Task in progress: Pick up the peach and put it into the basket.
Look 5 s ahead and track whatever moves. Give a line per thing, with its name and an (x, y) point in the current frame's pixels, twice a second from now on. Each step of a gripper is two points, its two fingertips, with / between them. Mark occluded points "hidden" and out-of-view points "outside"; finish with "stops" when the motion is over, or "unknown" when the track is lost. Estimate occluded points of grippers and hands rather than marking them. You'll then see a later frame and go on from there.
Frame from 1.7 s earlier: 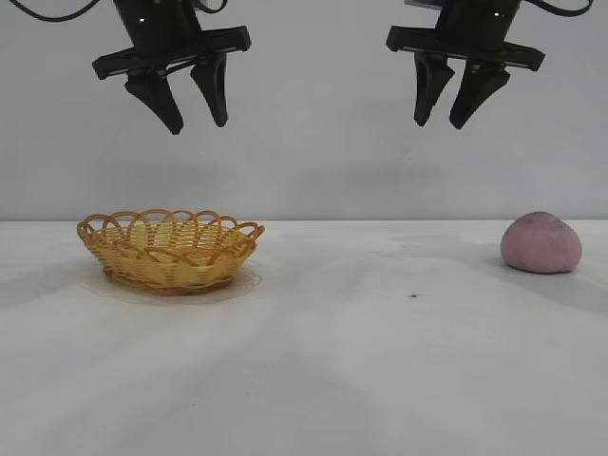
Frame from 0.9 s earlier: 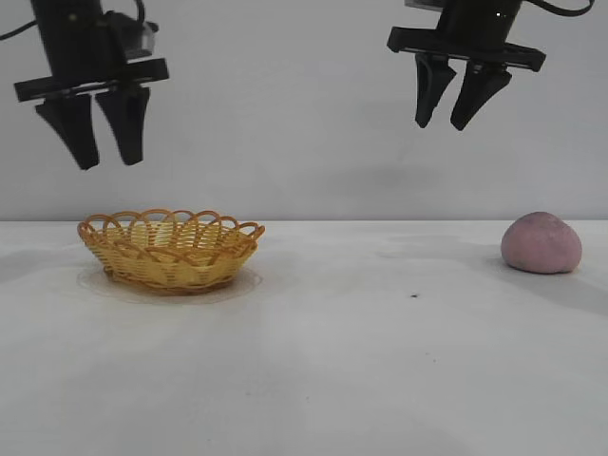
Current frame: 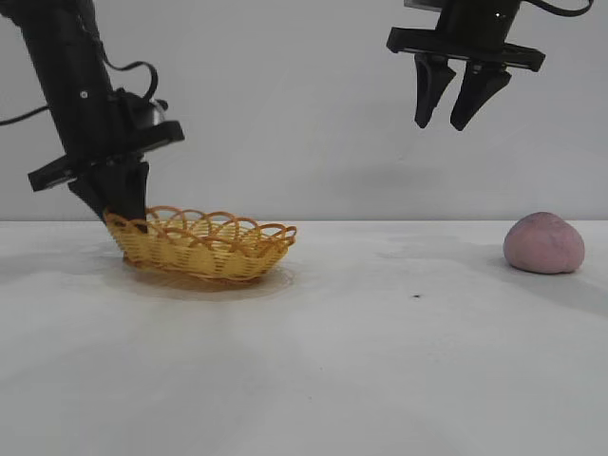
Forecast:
yellow wicker basket: (199, 245) (248, 253) (298, 261) (310, 263) stops
pink peach: (541, 244) (541, 244) (541, 244) (541, 244) (541, 244) (541, 244) (541, 244) (541, 244) (541, 244) (541, 247) (490, 199)
robot's left gripper: (145, 243)/(145, 243) (243, 232)/(243, 232) (236, 278)/(236, 278) (190, 293)/(231, 267) (87, 210)/(130, 197) outside/(7, 99) outside stops
robot's right gripper: (424, 132)/(449, 134) (439, 133)/(464, 136) (436, 133)/(461, 136) (436, 133)/(461, 136) (436, 133)/(461, 136) (437, 137)/(463, 140) (439, 139)/(465, 142) (448, 143)/(474, 146) (462, 149)/(489, 150) (503, 187)/(530, 185) (500, 230)/(500, 230)

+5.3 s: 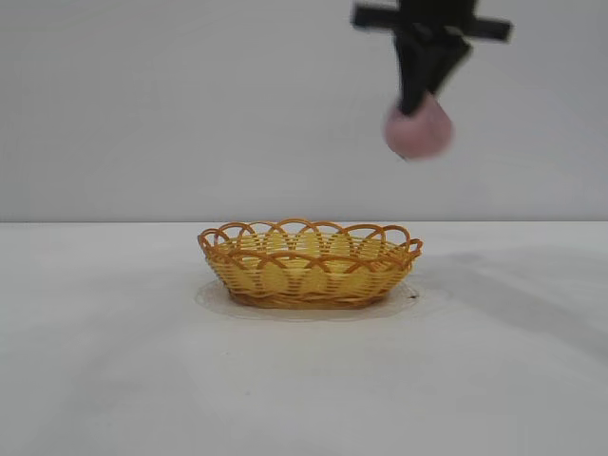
pink peach: (419, 126) (333, 168) (311, 221) (295, 248) stops
robot's right gripper: (403, 114)/(403, 114) (326, 165)/(326, 165) (307, 216)/(307, 216) (285, 206)/(322, 209) (491, 182)/(527, 183) (549, 174)/(591, 179) outside outside stops

